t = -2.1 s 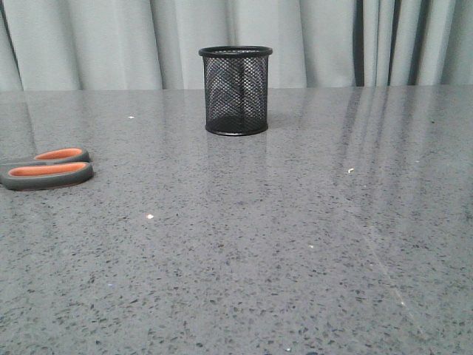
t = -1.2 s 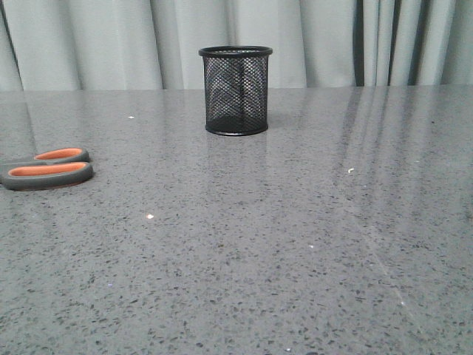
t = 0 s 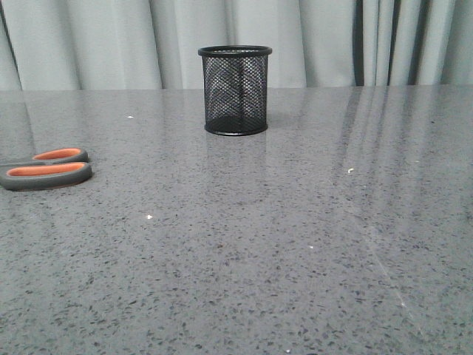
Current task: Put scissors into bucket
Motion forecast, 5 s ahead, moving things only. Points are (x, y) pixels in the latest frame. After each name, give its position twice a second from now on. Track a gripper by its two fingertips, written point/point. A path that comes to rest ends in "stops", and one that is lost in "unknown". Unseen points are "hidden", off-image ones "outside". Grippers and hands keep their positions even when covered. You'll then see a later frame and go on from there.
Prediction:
robot's left gripper: outside outside outside outside outside outside outside outside outside outside outside/(46, 0)

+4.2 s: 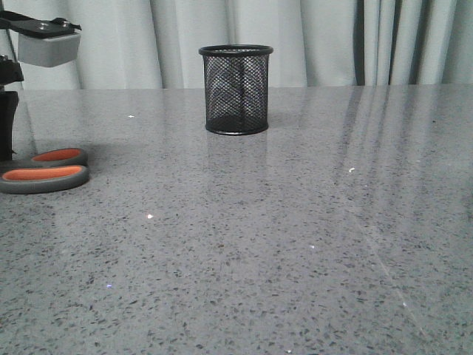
robot's left gripper: outside (5, 81)/outside outside outside outside outside outside outside outside outside outside

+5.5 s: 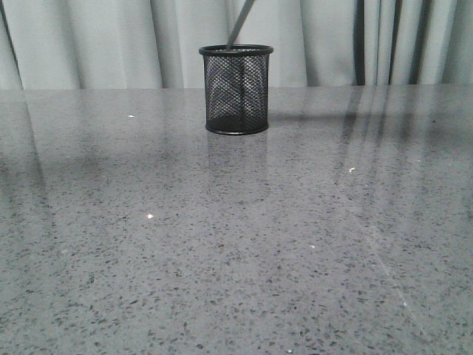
grey and orange scissors: (243, 16) (259, 34) (262, 42) (265, 49) stops

